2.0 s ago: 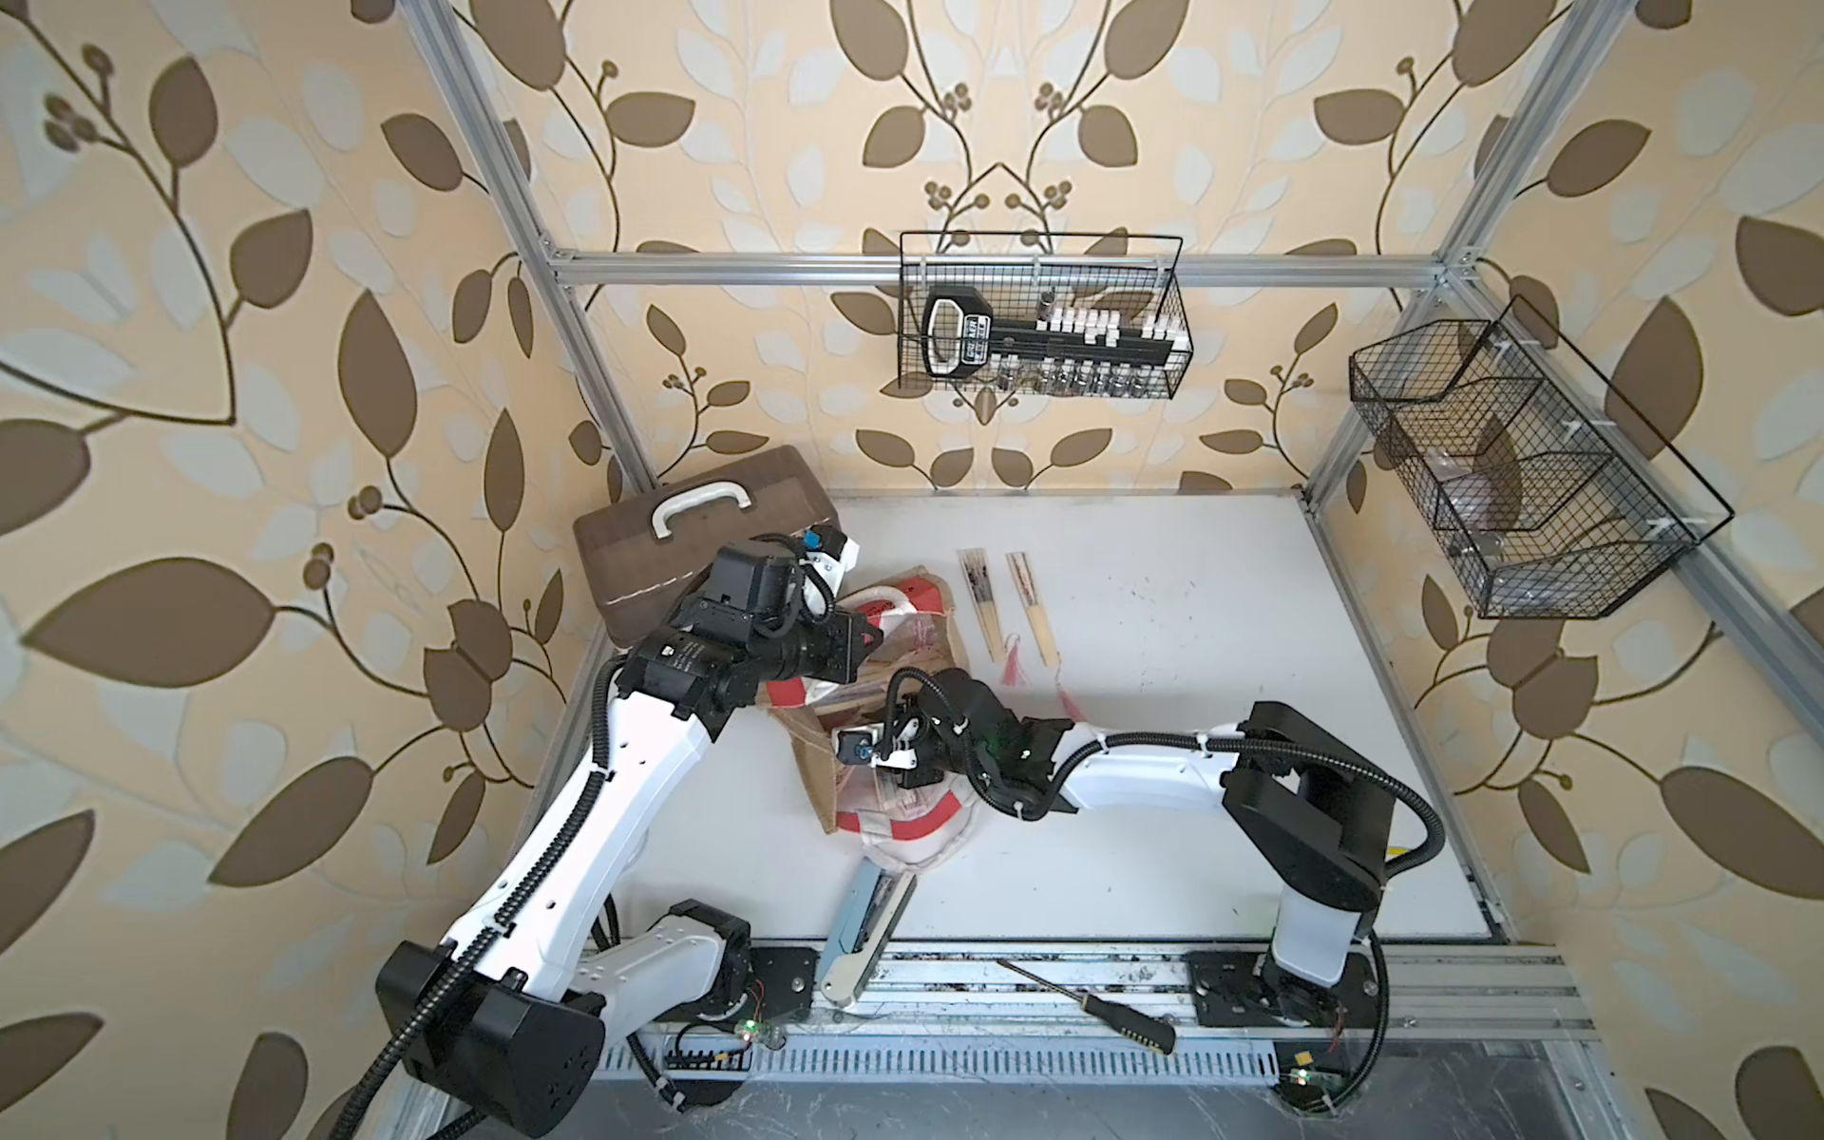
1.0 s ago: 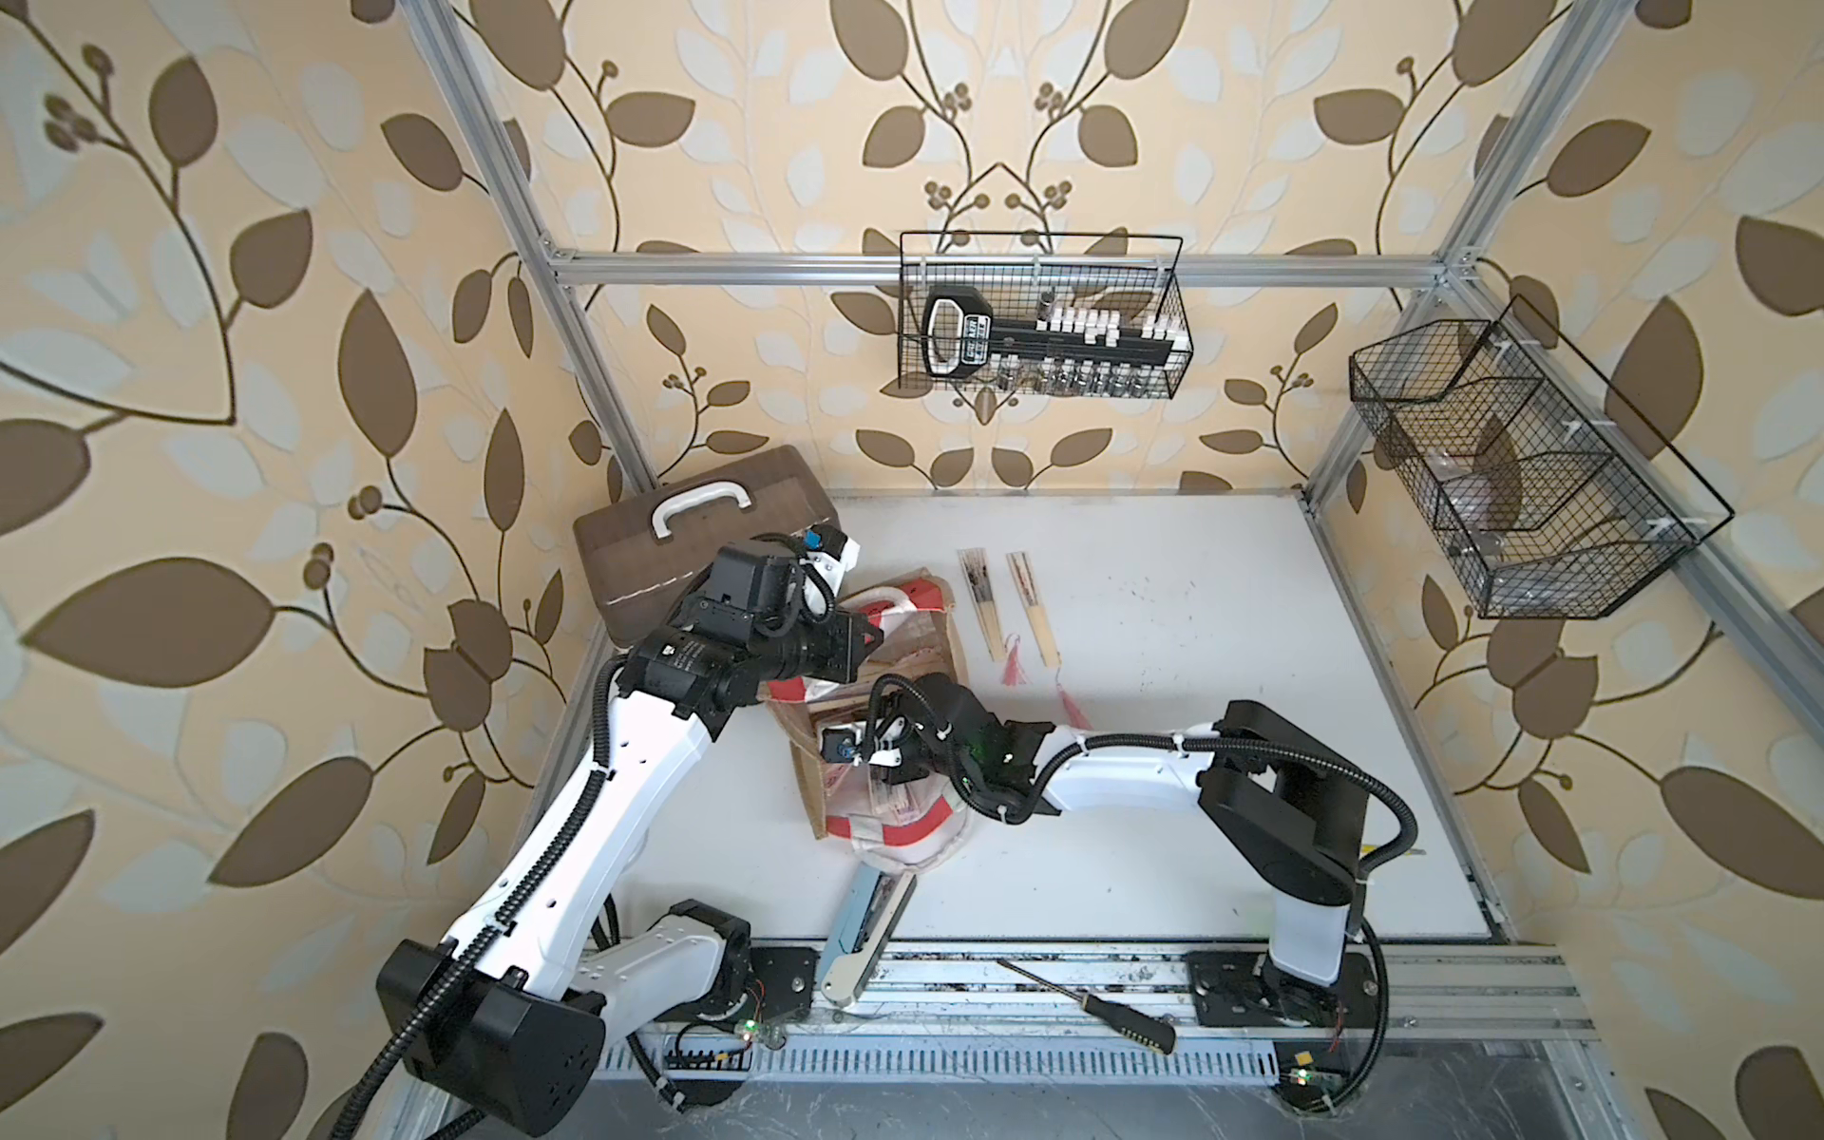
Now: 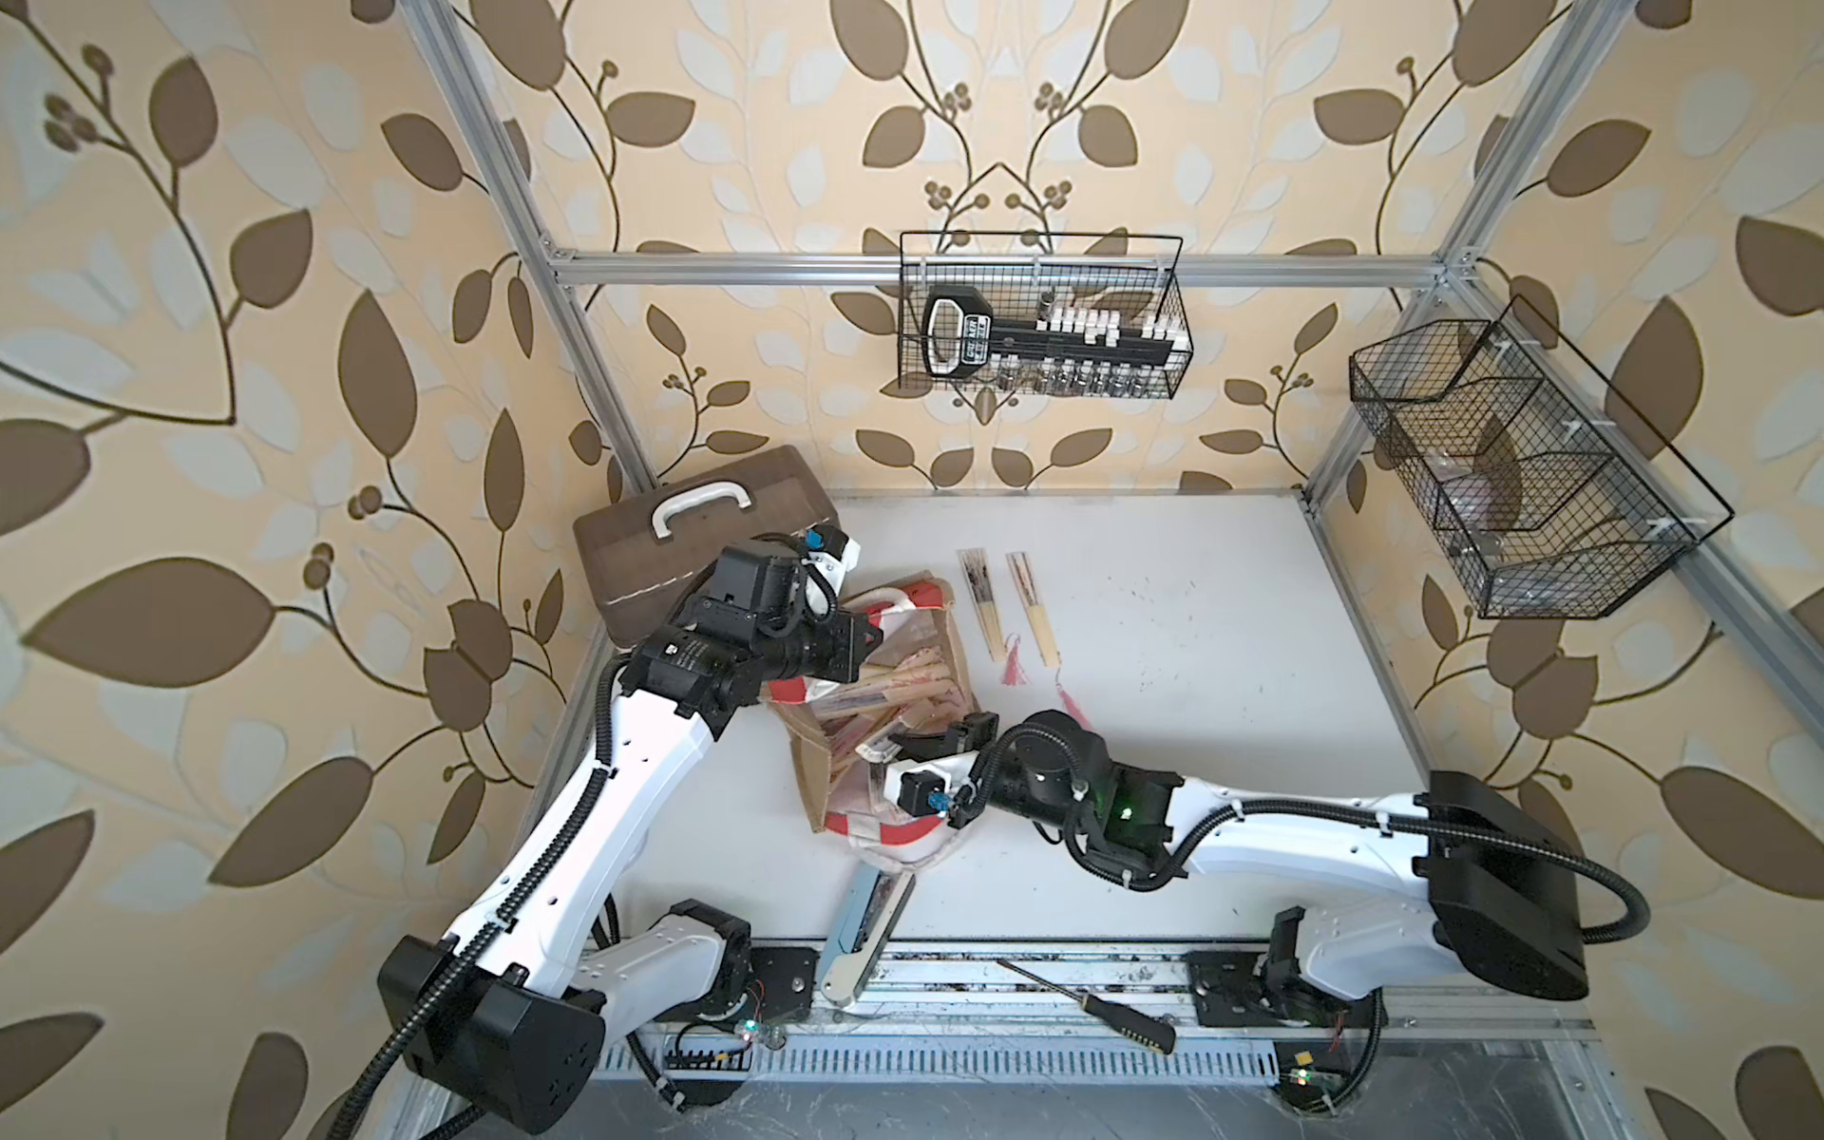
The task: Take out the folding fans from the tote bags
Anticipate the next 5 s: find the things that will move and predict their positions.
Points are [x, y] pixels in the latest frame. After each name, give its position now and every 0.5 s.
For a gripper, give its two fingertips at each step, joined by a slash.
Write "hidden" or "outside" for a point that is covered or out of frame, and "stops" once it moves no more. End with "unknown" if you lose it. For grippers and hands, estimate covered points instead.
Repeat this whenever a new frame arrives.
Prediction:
white bamboo folding fan with pink tassel: [886, 752] [936, 736] [1049, 679] [1144, 589] [1122, 612] [1080, 605] stops
robot's right gripper: [889, 749]/[890, 743] [909, 748]/[911, 741] [1028, 704]/[1031, 695] [1154, 576]/[1159, 571] [1118, 598]/[1120, 597] [1076, 572]/[1077, 572] [1068, 561]/[1070, 561] [1065, 561]/[1067, 561] [1062, 566]/[1065, 566] [1044, 568]/[1063, 568] [1043, 566]/[1074, 563]

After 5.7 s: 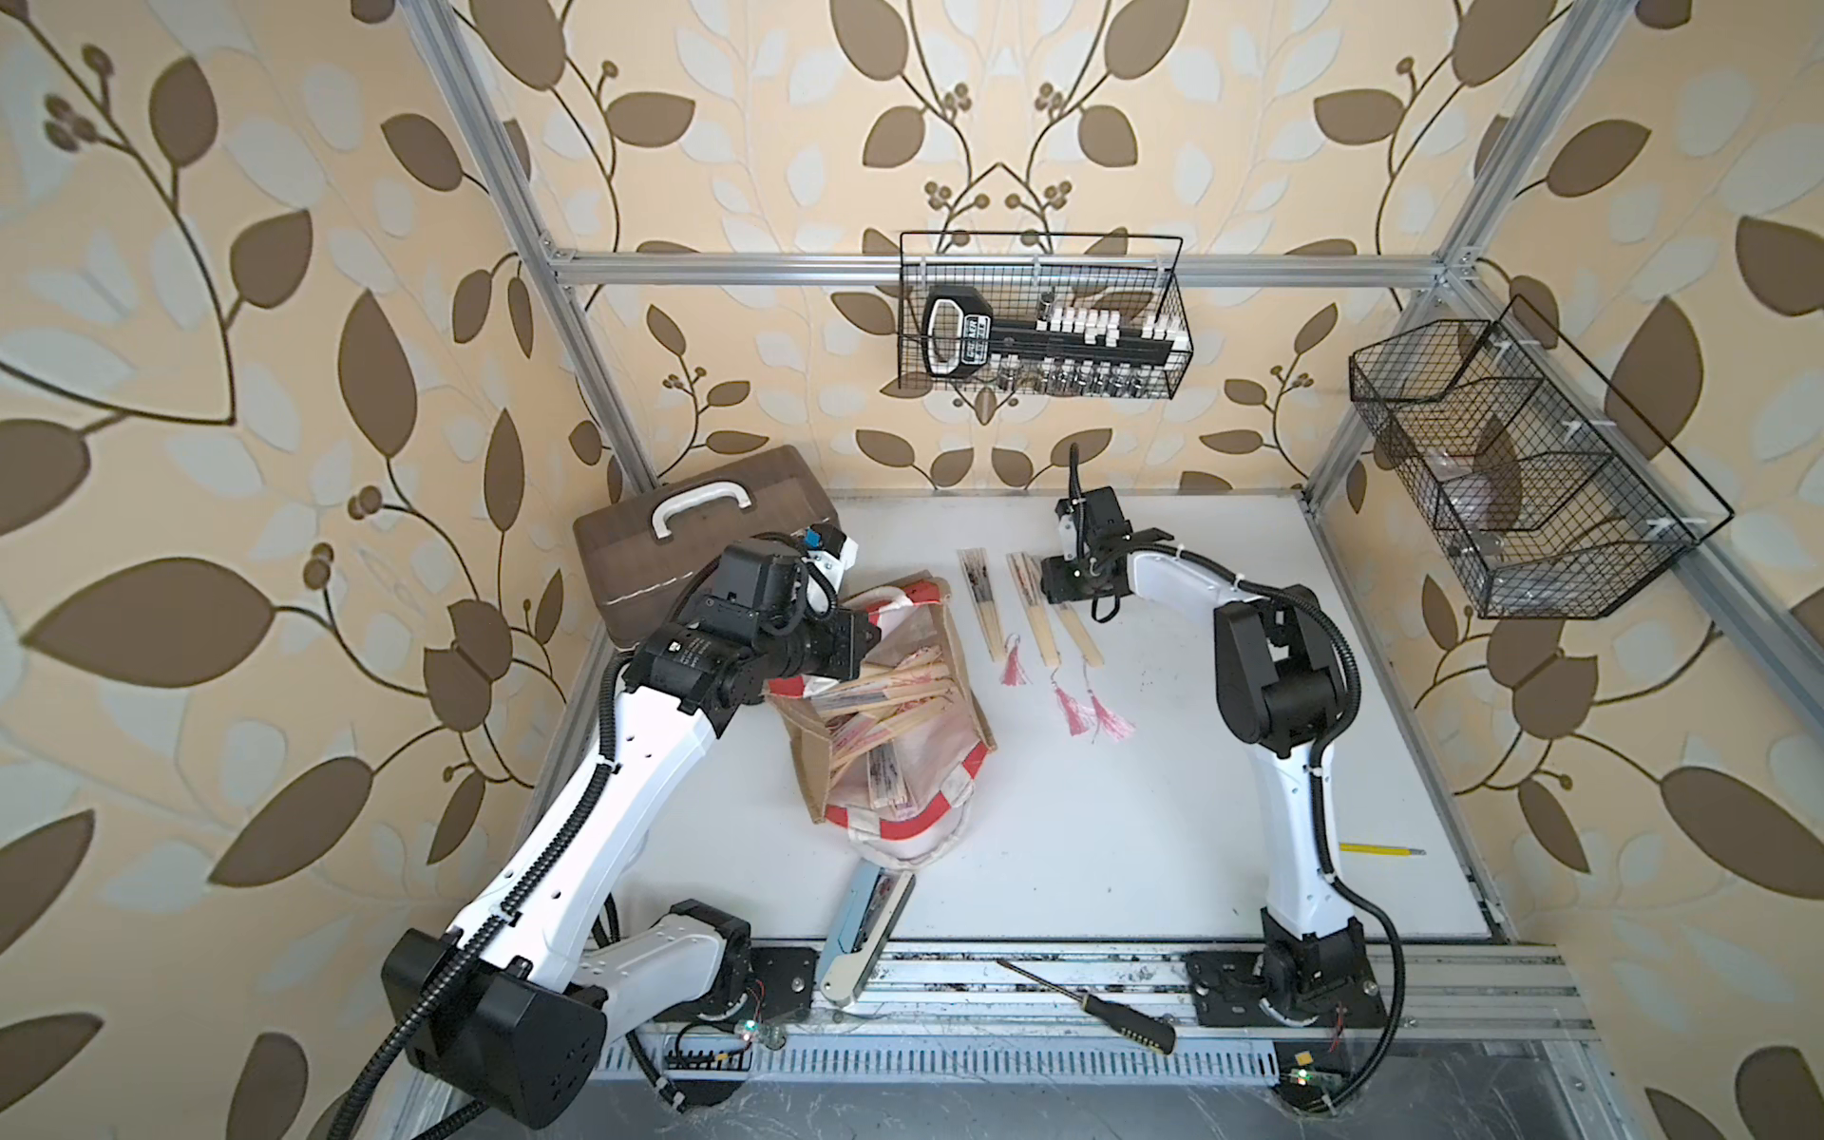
robot's right gripper: [1043, 585]/[1075, 581] [1055, 586]/[1086, 584] [1061, 571]/[1095, 570] [1012, 671]/[1039, 642] [896, 753]/[914, 716] [851, 727]/[873, 697] [851, 744]/[870, 711] [884, 753]/[895, 719] [886, 831]/[887, 788] stops

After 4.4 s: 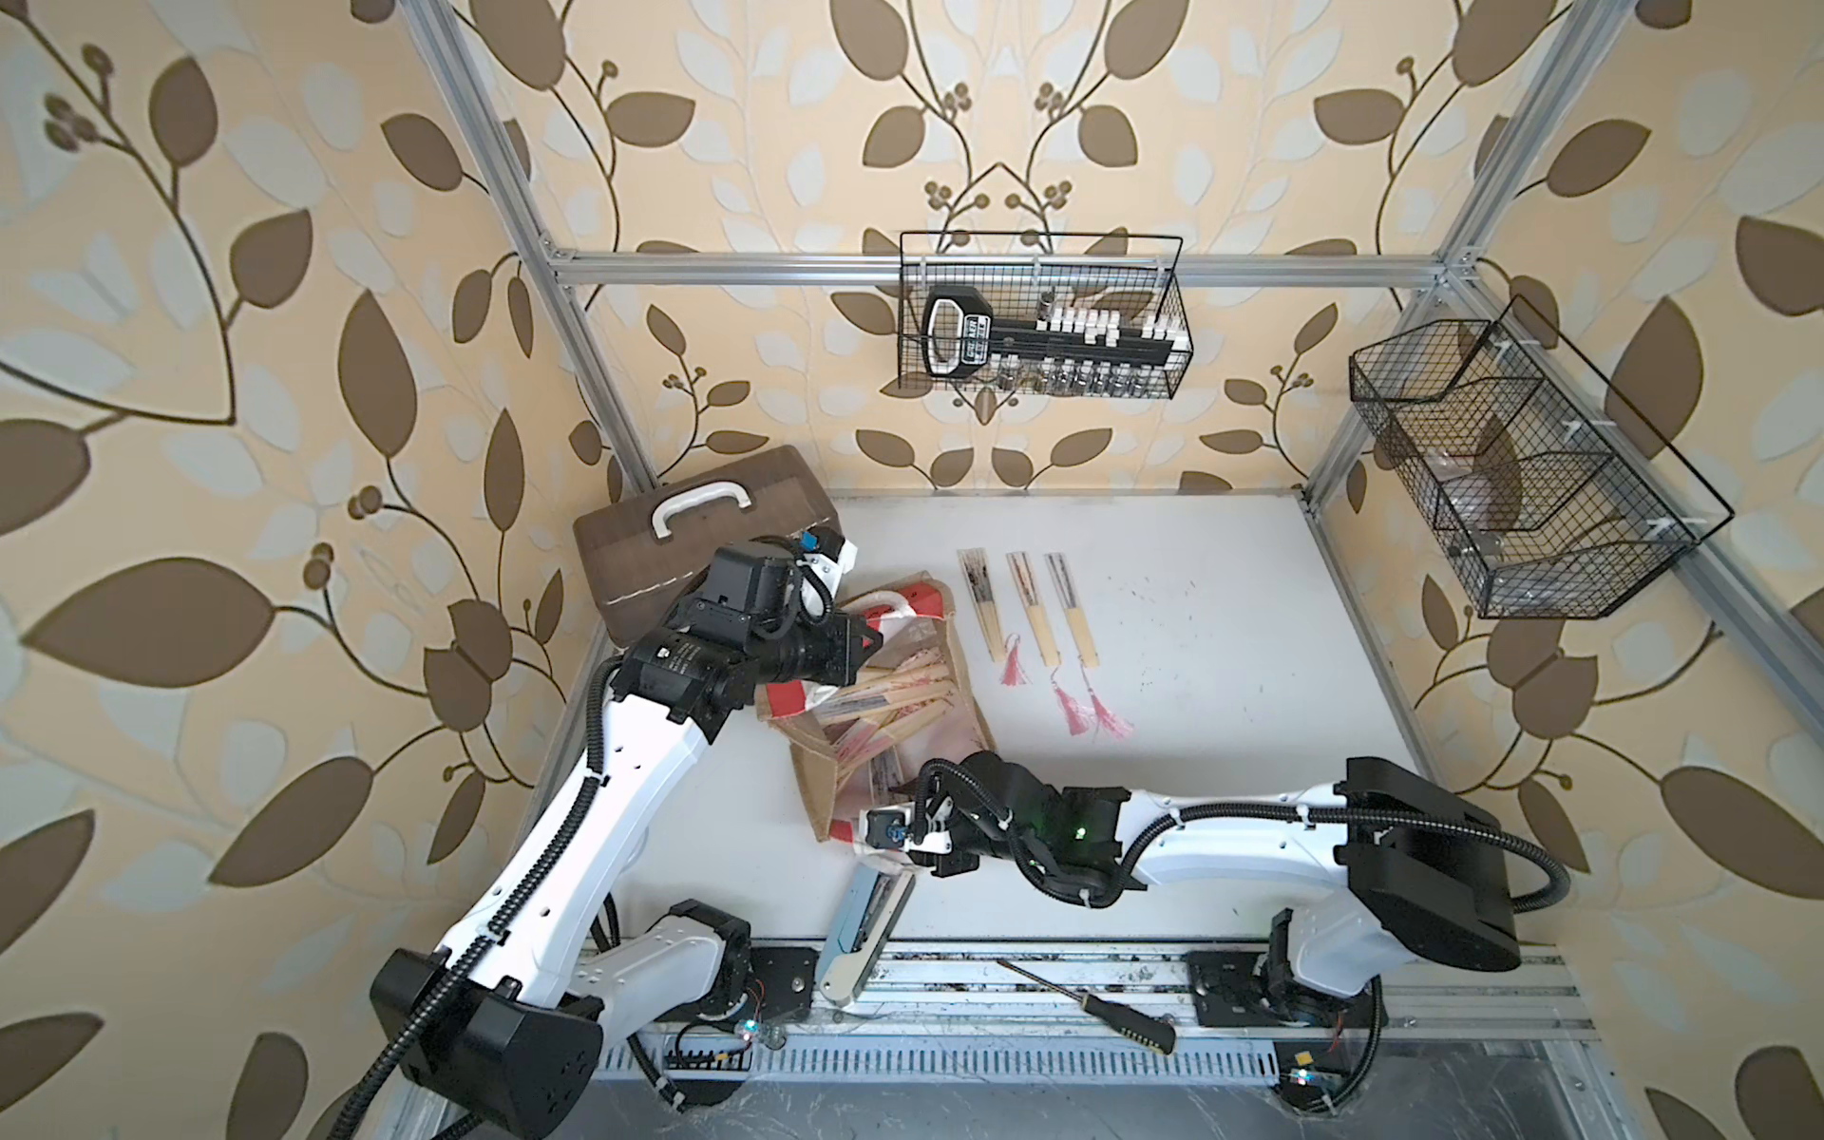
dark patterned bamboo folding fan with pink tassel: [889, 767] [889, 767] [886, 765] [884, 759] [882, 753] [881, 748] [881, 741] [883, 744] [898, 758] [925, 755] [962, 741]
robot's right gripper: [890, 831]/[892, 793] [881, 821]/[882, 783] [885, 829]/[883, 789] [883, 820]/[882, 783] [876, 795]/[879, 761] [877, 779]/[881, 752] [881, 779]/[882, 767] [881, 774]/[881, 767] [899, 779]/[900, 772] [925, 792]/[926, 785] [981, 772]/[982, 765]

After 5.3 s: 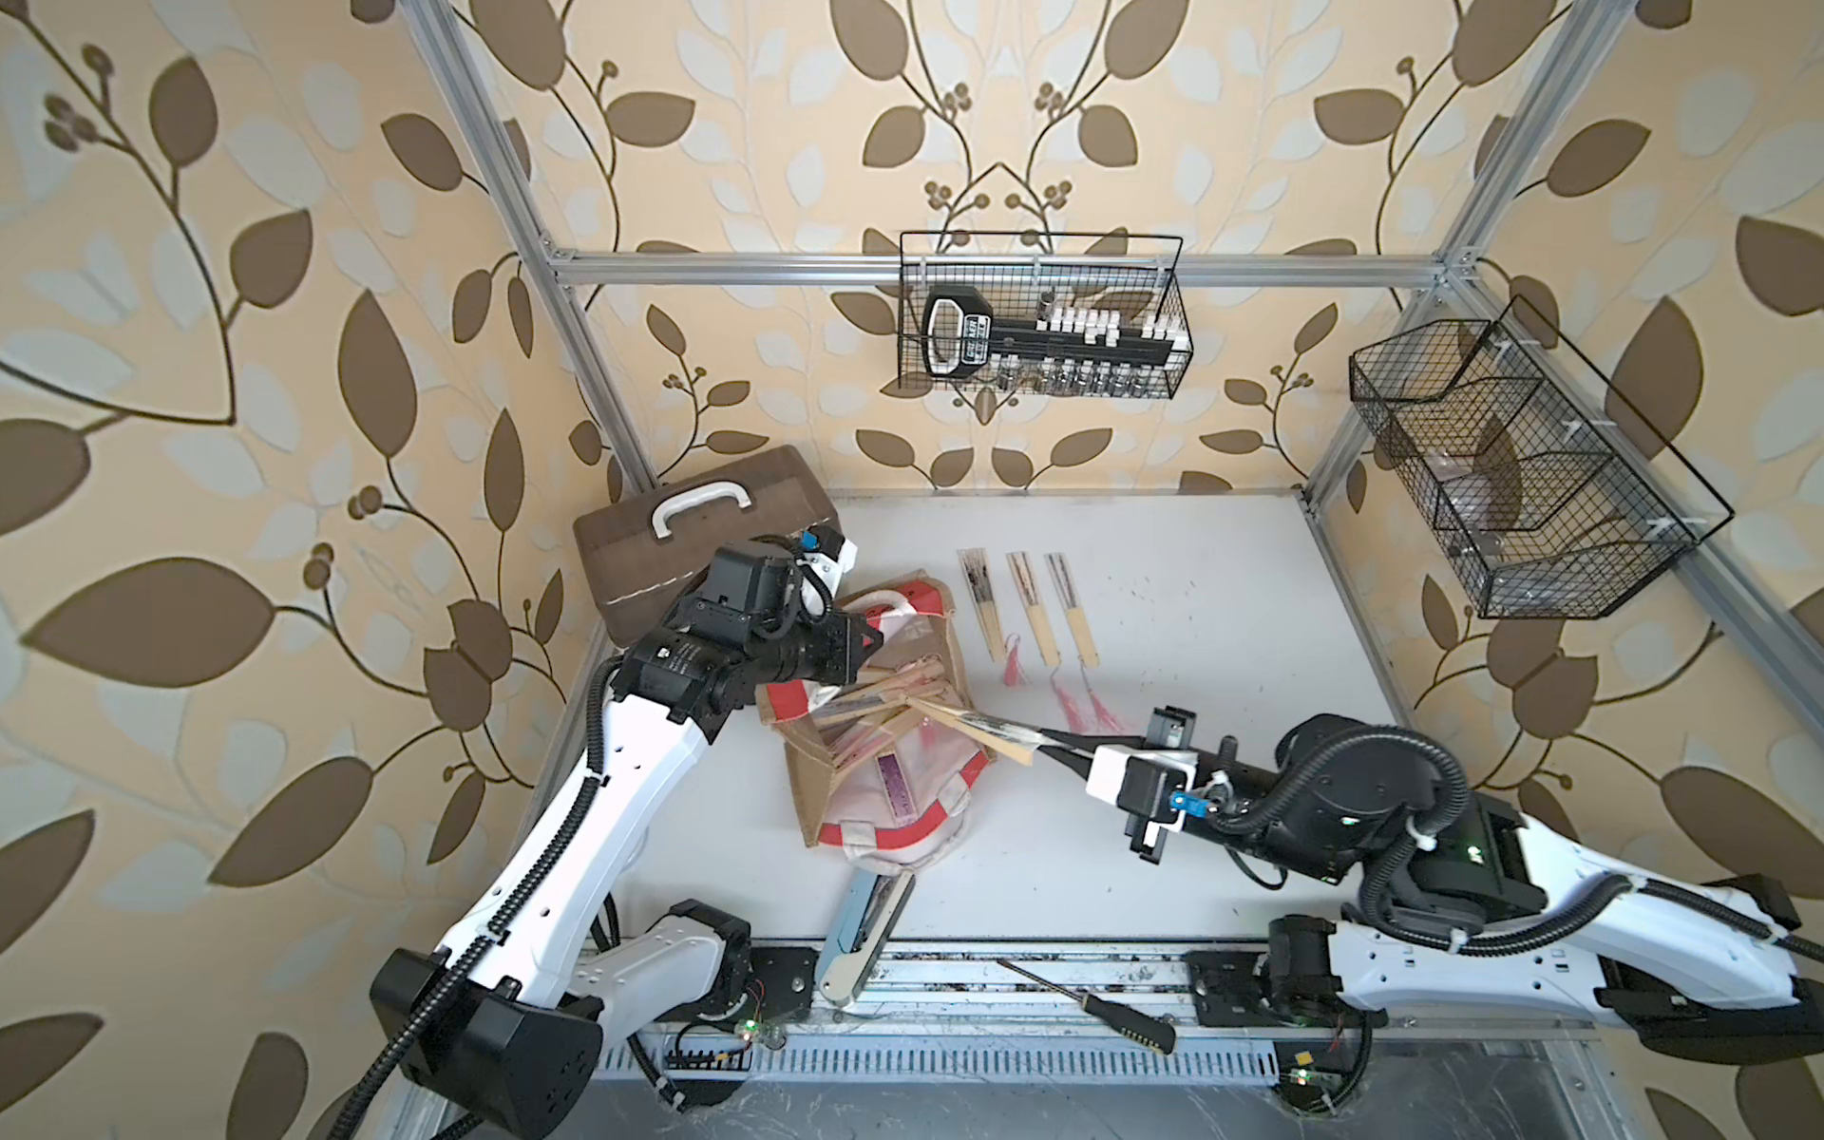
dark patterned bamboo folding fan with pink tassel: [983, 732] [1040, 700] [1097, 667] [1143, 641] [1139, 641] [1134, 641] [1116, 646] [1100, 660] stops
robot's right gripper: [1038, 746]/[1039, 741] [1206, 638]/[1207, 636] [1214, 601]/[1216, 600] [1157, 599]/[1158, 599] [1150, 589]/[1151, 589] [1135, 581]/[1137, 581] [1117, 567]/[1120, 567] [1112, 575]/[1117, 575] [1119, 603]/[1152, 603] [1091, 652]/[1132, 666] [1077, 672]/[1115, 691]

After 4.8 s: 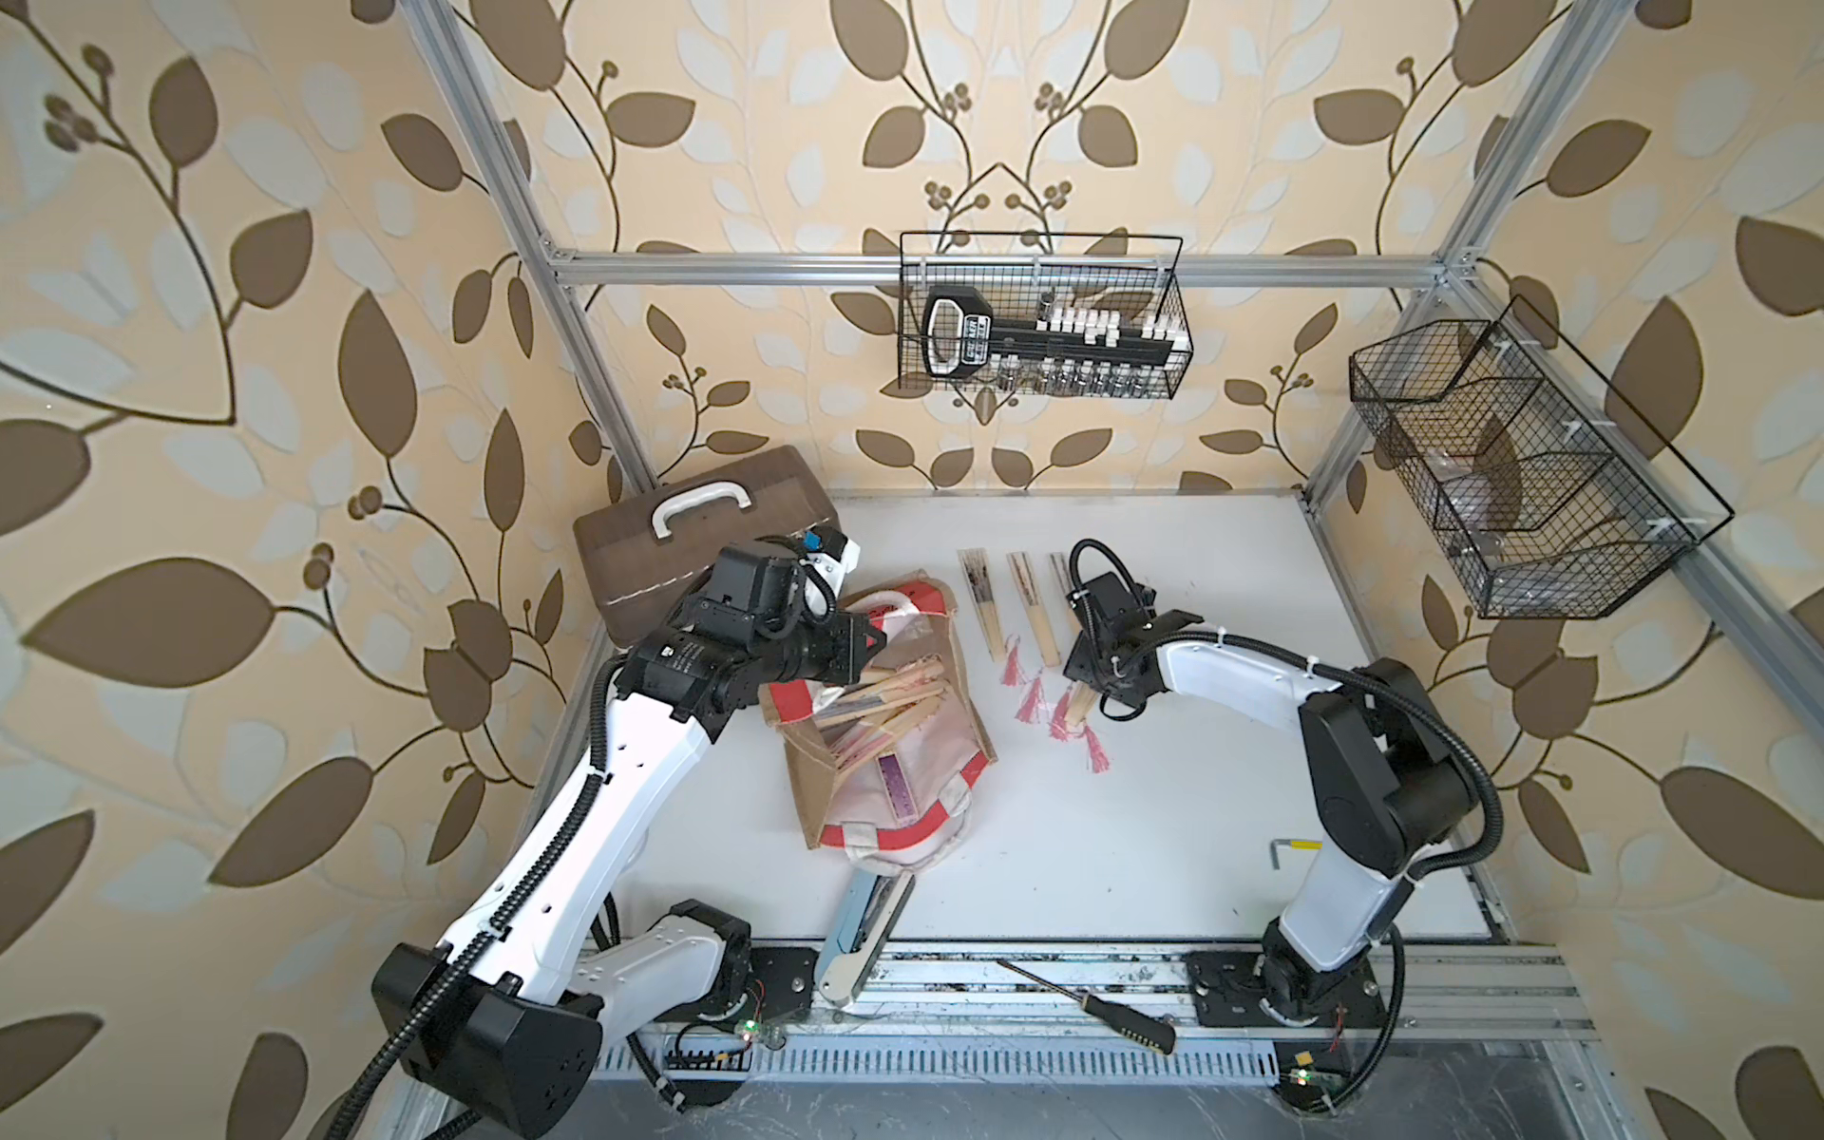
dark patterned bamboo folding fan with pink tassel: [1100, 667] [1094, 670] [1094, 670] [1094, 670] [1103, 678] [1131, 675] [1129, 648] [1100, 613] stops
robot's right gripper: [1079, 665]/[1119, 684] [1078, 669]/[1108, 686] [1078, 671]/[1103, 685] [1083, 673]/[1100, 683] [1089, 680]/[1104, 689] [1119, 668]/[1134, 674] [1138, 639]/[1153, 640] [1094, 611]/[1109, 610] [1094, 620]/[1112, 619] [1097, 605]/[1128, 604] [1115, 628]/[1146, 624]

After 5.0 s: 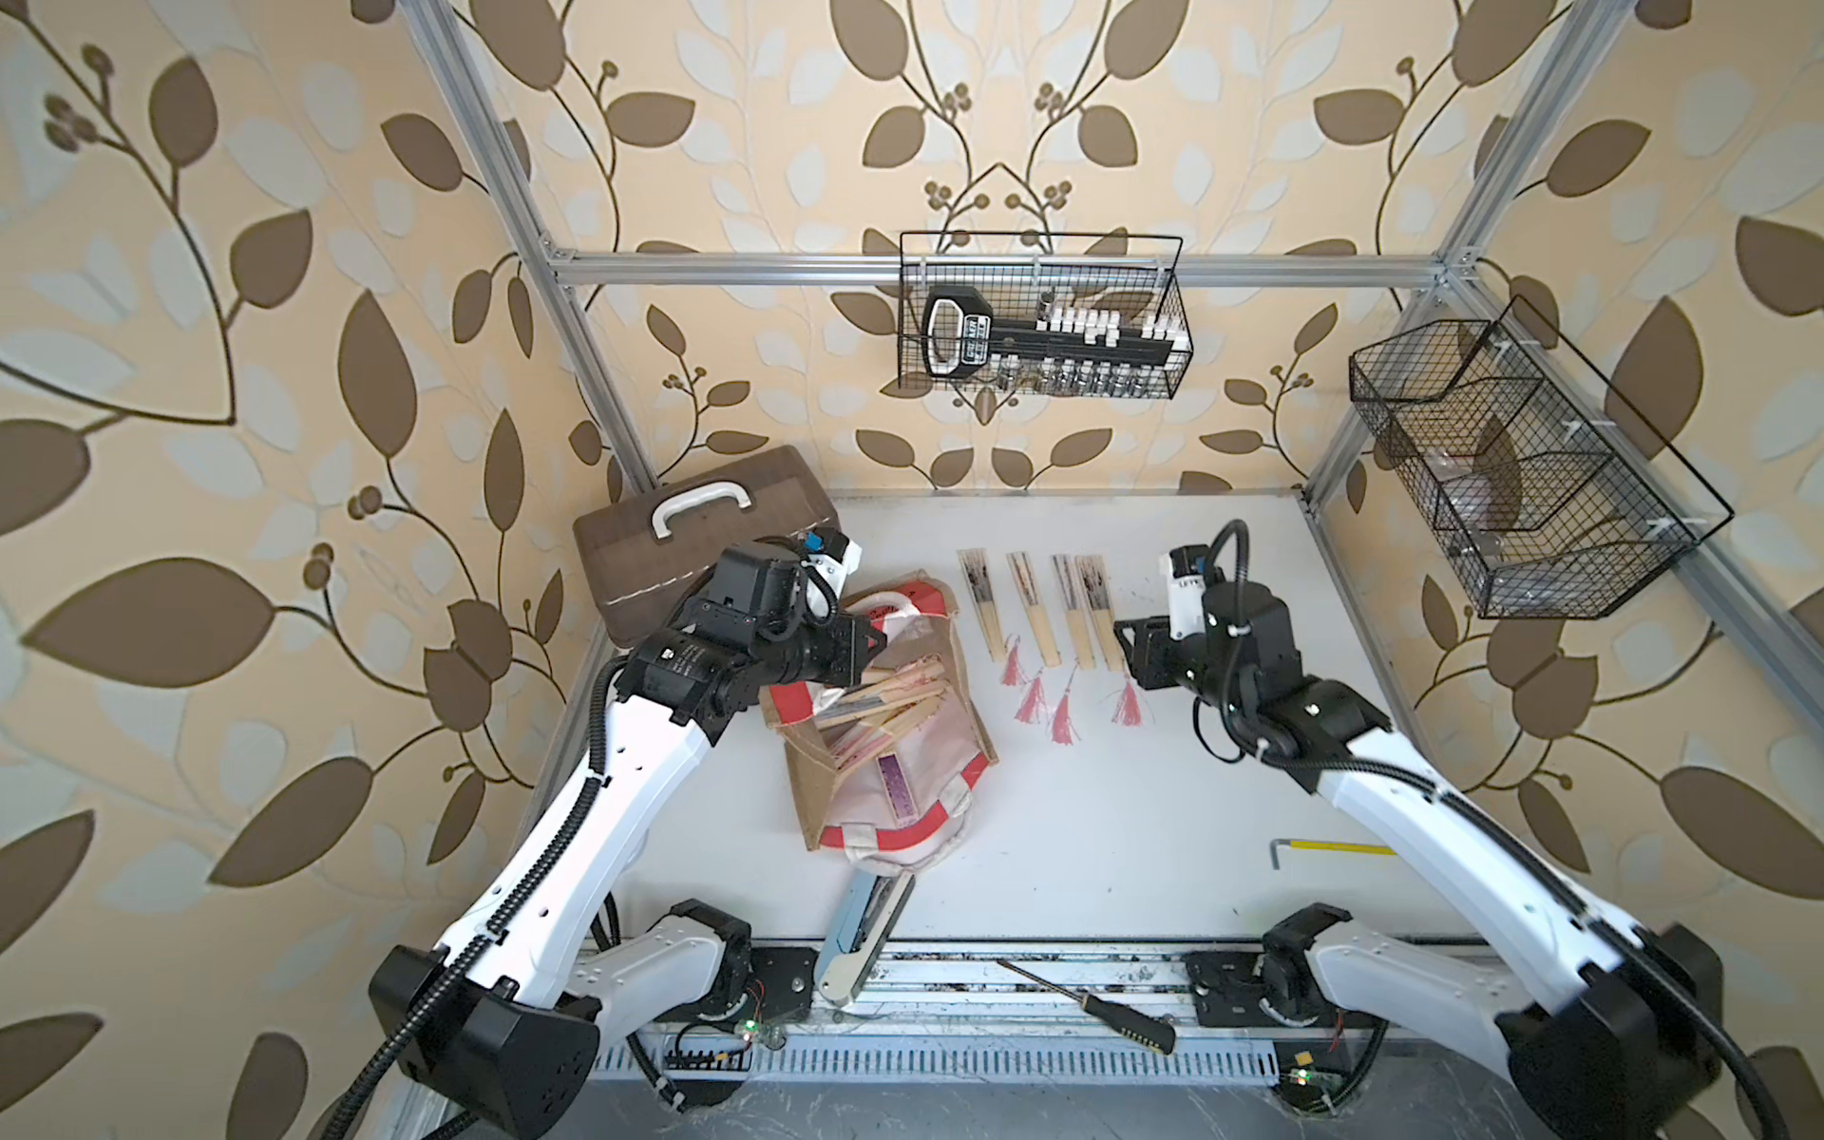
robot's right gripper: [1115, 627]/[1146, 624] [1007, 739]/[1024, 702] [887, 803]/[893, 761] [855, 737]/[870, 706] [841, 723]/[860, 695] [858, 735]/[883, 705] [826, 724]/[857, 691] [816, 707]/[850, 673] [811, 703]/[846, 670] [804, 710]/[839, 678] [811, 688]/[836, 669]

